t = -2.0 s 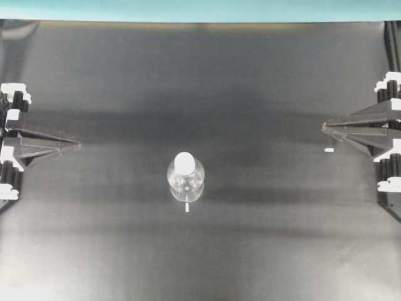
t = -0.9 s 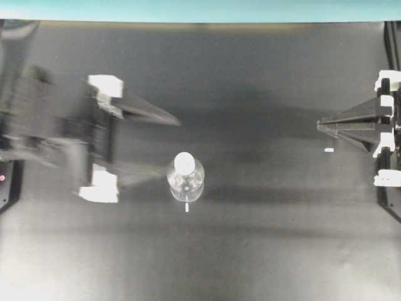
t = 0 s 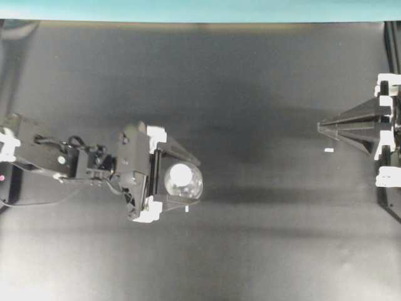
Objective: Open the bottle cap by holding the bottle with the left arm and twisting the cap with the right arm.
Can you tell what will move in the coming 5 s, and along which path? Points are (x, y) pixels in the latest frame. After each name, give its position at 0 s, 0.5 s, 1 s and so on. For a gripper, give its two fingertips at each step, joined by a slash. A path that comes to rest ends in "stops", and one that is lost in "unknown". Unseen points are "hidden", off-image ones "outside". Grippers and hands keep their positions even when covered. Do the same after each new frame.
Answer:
white bottle cap: (181, 174) (181, 162) (181, 162) (182, 163) (184, 165) stops
robot's left gripper: (209, 156)/(207, 200) (203, 161)/(202, 200) (202, 169)/(201, 202) stops
robot's right gripper: (325, 130)/(325, 124) (326, 132)/(326, 127) (329, 153)/(329, 148) (281, 166)/(283, 161) (223, 173)/(245, 134) (170, 163)/(207, 136) (169, 172)/(204, 147) (179, 172)/(198, 158) (183, 175)/(193, 155) (196, 177)/(193, 154) (201, 175)/(188, 155)

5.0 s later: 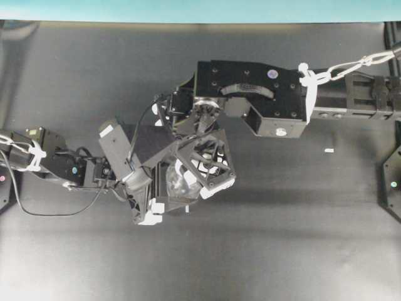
robot's right gripper: (201, 176)/(188, 155) (200, 175)/(188, 155) (200, 181)/(180, 148) (197, 183)/(184, 138) (180, 173)/(213, 139) (170, 183)/(204, 153) (175, 180)/(199, 158) (184, 179)/(196, 159) (189, 179)/(188, 156) (190, 178)/(177, 158) (191, 178)/(178, 158)

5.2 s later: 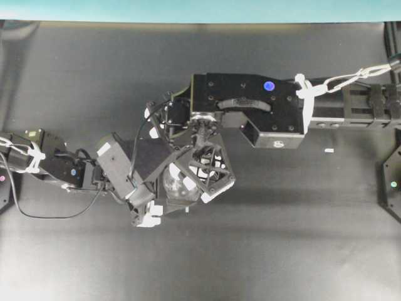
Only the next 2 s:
robot's right gripper: (191, 178)/(178, 158) (197, 181)/(179, 154) (211, 186)/(191, 145) (232, 175)/(219, 127) (257, 173)/(253, 125)

